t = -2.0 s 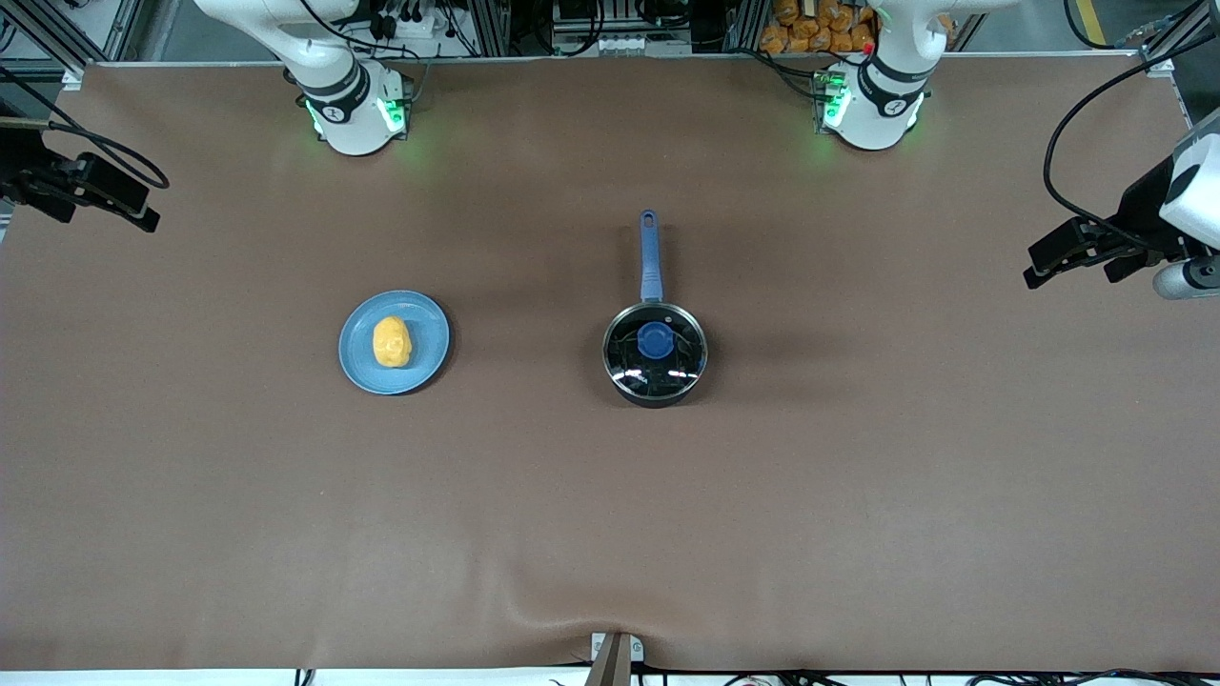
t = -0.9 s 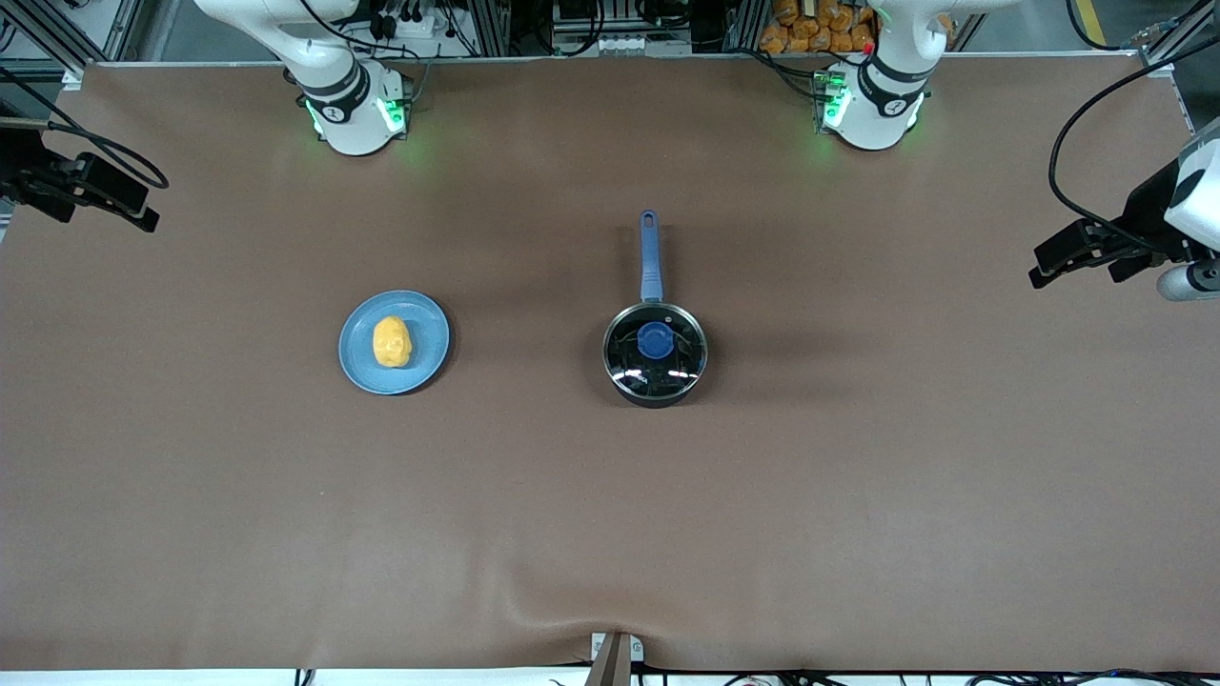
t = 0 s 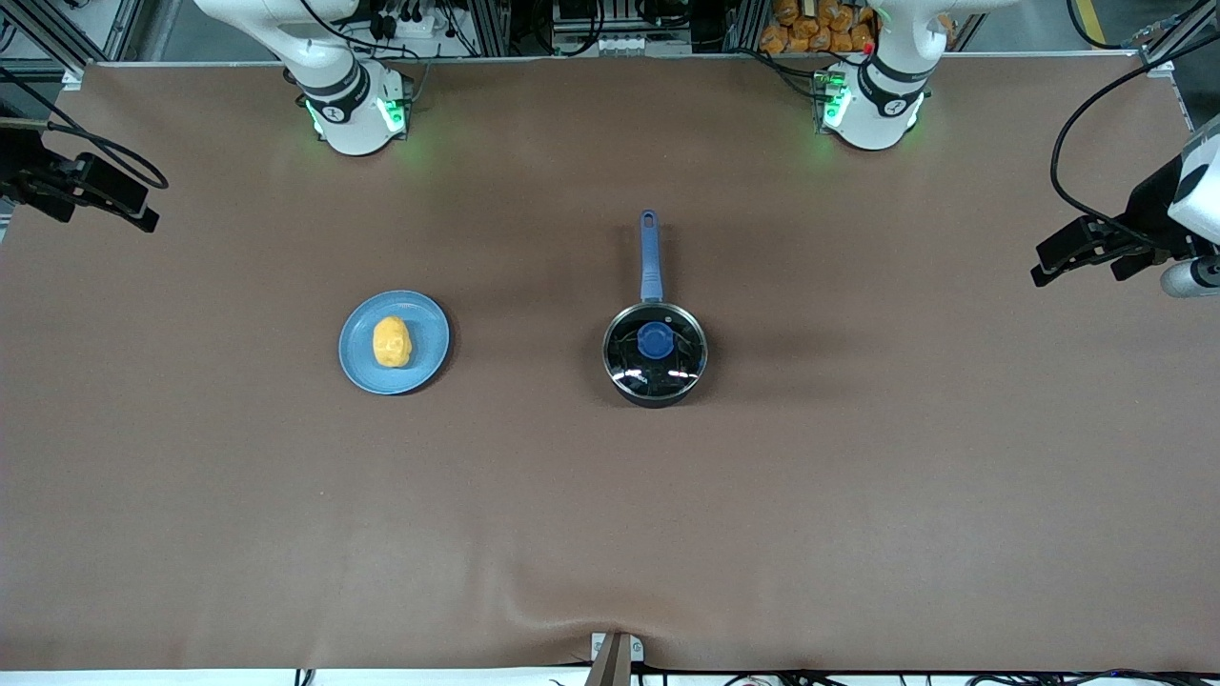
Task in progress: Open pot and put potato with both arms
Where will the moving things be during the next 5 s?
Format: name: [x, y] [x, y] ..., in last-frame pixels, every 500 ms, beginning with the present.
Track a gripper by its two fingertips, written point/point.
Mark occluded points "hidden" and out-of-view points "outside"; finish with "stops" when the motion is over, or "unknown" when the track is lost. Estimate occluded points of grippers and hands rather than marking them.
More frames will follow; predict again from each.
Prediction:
glass lid with blue knob: [656, 351] [656, 351] [656, 351] [656, 351] [656, 351] [656, 351] [656, 351] [656, 351] [656, 351] [657, 352] [742, 359]
robot's left gripper: [1039, 281]/[1112, 274] [1038, 281]/[1111, 274] [897, 277]/[968, 275] [771, 306]/[836, 301] [681, 319]/[741, 314] [636, 332]/[690, 325] [634, 339]/[689, 332] [628, 346]/[682, 340] [631, 347]/[673, 342] [637, 351]/[671, 346] [718, 359]/[756, 348]

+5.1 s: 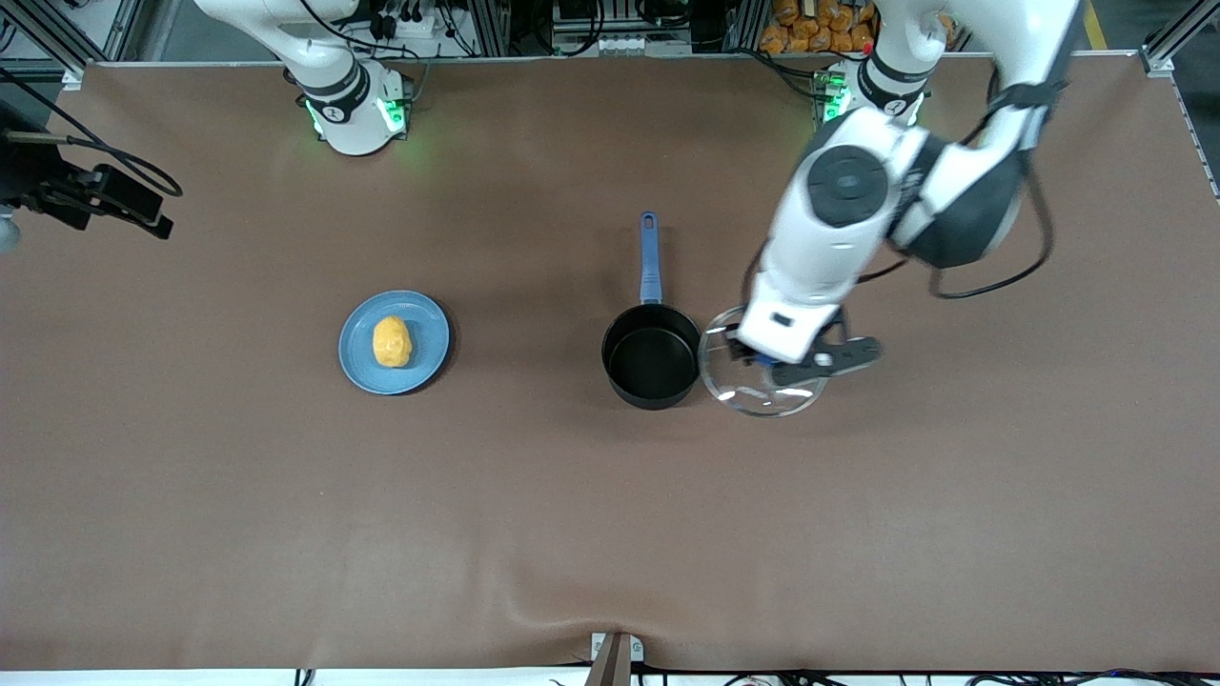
glass lid with blue knob: [762, 360] [910, 343] [945, 342] [924, 332] [901, 317] [888, 317] [875, 328] stops
yellow potato: [391, 341] [391, 341] [391, 341] [391, 341] [391, 341] [391, 341] [391, 341] [394, 344] [420, 350] [542, 349] [627, 349]
robot's left gripper: [747, 359]/[786, 348] [901, 342]/[943, 335] [943, 341]/[985, 335] [915, 328]/[954, 327] [889, 305]/[923, 306] [877, 314]/[910, 318] [868, 320]/[901, 325] [872, 327]/[924, 334] [938, 311]/[1004, 316] [1004, 306]/[1078, 303] [1005, 283]/[1082, 281]
robot's right gripper: [91, 224]/[167, 232] [163, 295]/[233, 301] [260, 335]/[325, 334] [297, 352]/[354, 347] [333, 346]/[385, 340] [352, 349]/[402, 342] [360, 351]/[408, 345] [372, 348]/[403, 344] [399, 358]/[432, 355] [524, 353]/[561, 351] [626, 352]/[662, 350]

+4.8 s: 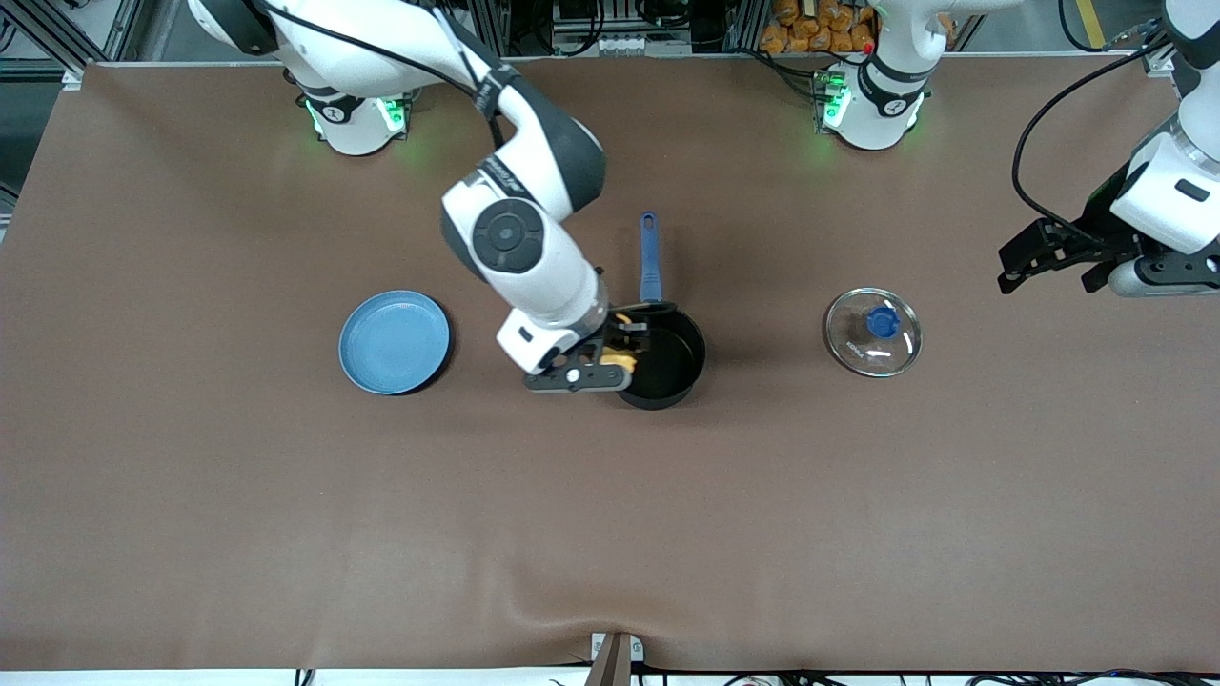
yellow potato: [618, 349] [643, 349] [657, 349] [656, 351] [656, 351] hidden [656, 351] stops
robot's left gripper: [1005, 289]/[1082, 287] [1006, 282]/[1083, 279] [1010, 283]/[1087, 280] [1008, 284]/[1084, 281] [1012, 282]/[1087, 279] [1001, 280]/[1077, 278] [1002, 281]/[1078, 278] [1003, 281]/[1079, 278] [1004, 281]/[1080, 278] [1004, 281]/[1080, 278] [1026, 280]/[1104, 276]
robot's right gripper: [595, 355]/[633, 353] [643, 347]/[678, 344] [639, 350]/[672, 348] [638, 353]/[670, 351] [634, 357]/[678, 353] [635, 357]/[689, 352] [541, 361]/[608, 362] [367, 362]/[439, 377] [234, 334]/[304, 356] [133, 281]/[209, 298] [84, 254]/[170, 263]

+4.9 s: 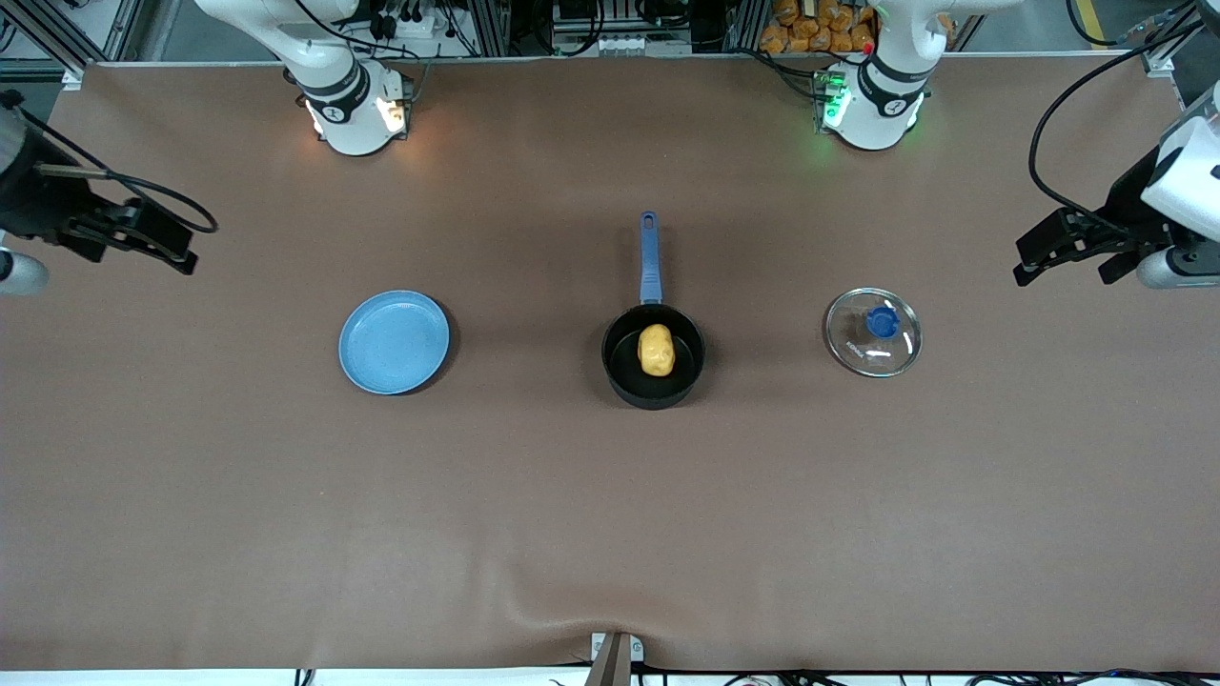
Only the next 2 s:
robot's left gripper: [1021, 280]/[1099, 277] [1046, 279]/[1123, 272] [1045, 278]/[1122, 272] [1011, 273]/[1092, 270] [1012, 272]/[1092, 269]
robot's right gripper: [104, 255]/[188, 266] [87, 241]/[171, 247] [76, 235]/[159, 237] stops

